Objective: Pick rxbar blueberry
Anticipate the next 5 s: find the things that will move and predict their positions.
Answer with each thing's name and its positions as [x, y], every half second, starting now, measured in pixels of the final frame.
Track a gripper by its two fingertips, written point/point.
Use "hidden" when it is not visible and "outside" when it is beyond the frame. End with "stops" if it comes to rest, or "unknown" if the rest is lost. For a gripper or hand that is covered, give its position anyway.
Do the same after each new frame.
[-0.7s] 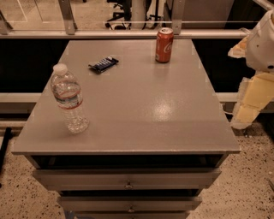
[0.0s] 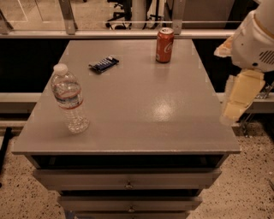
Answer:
robot gripper: [227, 123]/[215, 53] [201, 115]/[189, 50] [176, 107]/[163, 47] [154, 95]/[143, 41] [141, 77]/[134, 28] [126, 64]/[126, 20] [112, 65]/[117, 27] [102, 68]/[109, 36] [98, 70]/[104, 43] [95, 72]/[100, 53] [97, 72]/[98, 61]

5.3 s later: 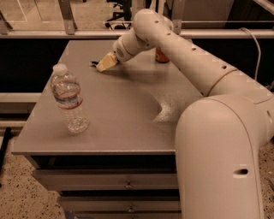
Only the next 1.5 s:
dark blue snack bar: [105, 63] [104, 57] [103, 50] [102, 46]
robot gripper: [99, 70]/[98, 64] [99, 65]/[99, 58] [100, 60]/[99, 52] [100, 56]/[100, 48]

